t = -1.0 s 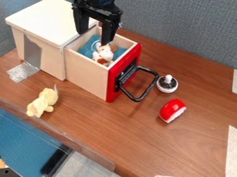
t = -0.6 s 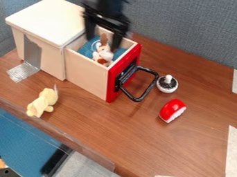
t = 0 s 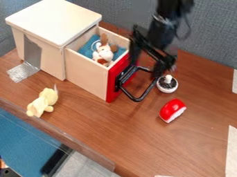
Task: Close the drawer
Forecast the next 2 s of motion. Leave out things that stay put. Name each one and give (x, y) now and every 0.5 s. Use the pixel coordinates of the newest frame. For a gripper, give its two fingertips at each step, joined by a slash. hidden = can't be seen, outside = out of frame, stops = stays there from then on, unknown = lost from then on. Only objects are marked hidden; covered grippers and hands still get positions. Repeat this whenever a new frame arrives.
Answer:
wooden drawer with red front: (103, 64) (103, 64) (103, 64) (92, 58) (74, 48)
brown and white plush toy: (104, 52) (104, 52) (104, 52) (95, 47) (86, 42)
black robot gripper: (133, 64)/(154, 78) (141, 78)/(160, 98) (139, 87)/(152, 102) (130, 84)/(136, 91) (112, 72)/(117, 76)

